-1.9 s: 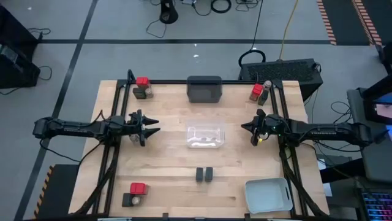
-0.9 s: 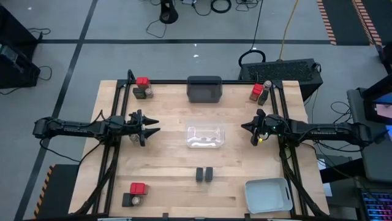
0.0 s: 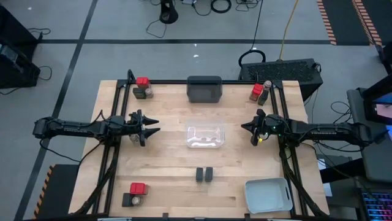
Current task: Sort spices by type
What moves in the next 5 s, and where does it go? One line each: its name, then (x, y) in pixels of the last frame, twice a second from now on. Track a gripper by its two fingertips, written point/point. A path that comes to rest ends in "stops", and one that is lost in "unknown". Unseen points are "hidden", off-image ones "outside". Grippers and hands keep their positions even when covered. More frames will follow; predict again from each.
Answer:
robot's left gripper: (160, 123)/(161, 129) (160, 123)/(161, 129) (160, 123)/(161, 128) (160, 121)/(161, 127) (166, 124)/(165, 132) (186, 141)/(185, 151) (198, 144)/(198, 155) (176, 130)/(179, 140) (164, 133)/(167, 142) (176, 137)/(177, 146) (175, 131)/(177, 141)
robot's right gripper: (241, 126)/(241, 126) (241, 126)/(241, 126) (239, 123)/(239, 123) (238, 117)/(238, 117) (233, 124)/(233, 124) (234, 149)/(234, 149) (239, 160)/(239, 160) (231, 153)/(231, 153) (221, 156)/(220, 155) (228, 159)/(225, 152) (234, 157)/(232, 150)

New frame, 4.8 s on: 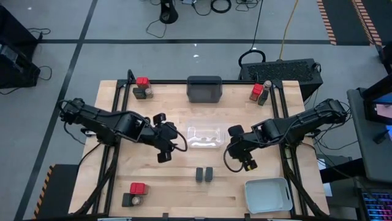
robot's left gripper: (176, 134)/(178, 144) (160, 122)/(165, 129) (147, 115)/(155, 120) (135, 123)/(142, 127) (127, 122)/(136, 124) (130, 123)/(138, 123) (132, 125)/(141, 124) (133, 129)/(141, 129) stops

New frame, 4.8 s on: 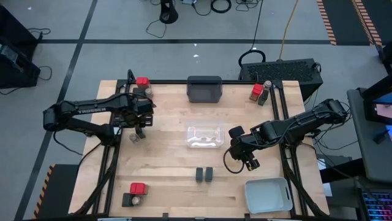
green spice tin with dark lid: (140, 131) (140, 131) (140, 131) (140, 131) (149, 126) (158, 120) (190, 104) (208, 112) (213, 119) (214, 123) (214, 124)
robot's left gripper: (132, 127)/(140, 127) (133, 129)/(141, 129) (135, 129)/(143, 128) (136, 129)/(144, 129) (138, 129)/(143, 129) (156, 118)/(160, 120) (185, 100)/(188, 103) (204, 107)/(206, 111) (211, 115)/(212, 120) (212, 119)/(212, 124) (212, 120)/(212, 125)
robot's right gripper: (236, 157)/(233, 151) (236, 158)/(233, 151) (236, 158)/(232, 151) (236, 158)/(232, 151) (236, 158)/(233, 151) (242, 156)/(239, 149) (243, 155)/(240, 148) (246, 154)/(244, 148) (247, 154)/(245, 147) (246, 149)/(244, 142) (238, 140)/(238, 133)

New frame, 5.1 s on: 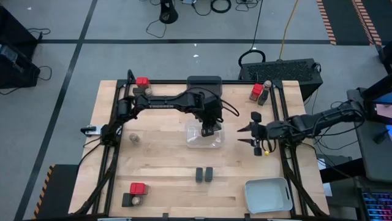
green spice tin with dark lid: (214, 125) (211, 127) (203, 127) (196, 128) stops
robot's left gripper: (212, 120)/(212, 125) (210, 123)/(209, 128) (200, 124)/(199, 130) (194, 122)/(194, 128) (195, 122)/(195, 127) (195, 121)/(195, 126) (195, 119)/(194, 127) (193, 119)/(192, 127) (195, 115)/(194, 124) (193, 117)/(193, 127) (176, 129)/(178, 140)

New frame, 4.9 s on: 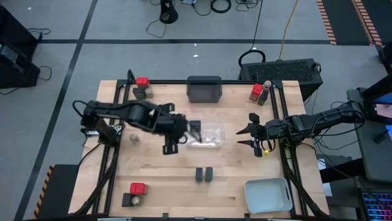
robot's left gripper: (179, 126)/(180, 136) (175, 140)/(177, 150) (193, 147)/(194, 157) (200, 149)/(200, 159) (202, 150)/(203, 161) (205, 152)/(205, 168) (206, 161)/(205, 176) (205, 164)/(204, 178) stops

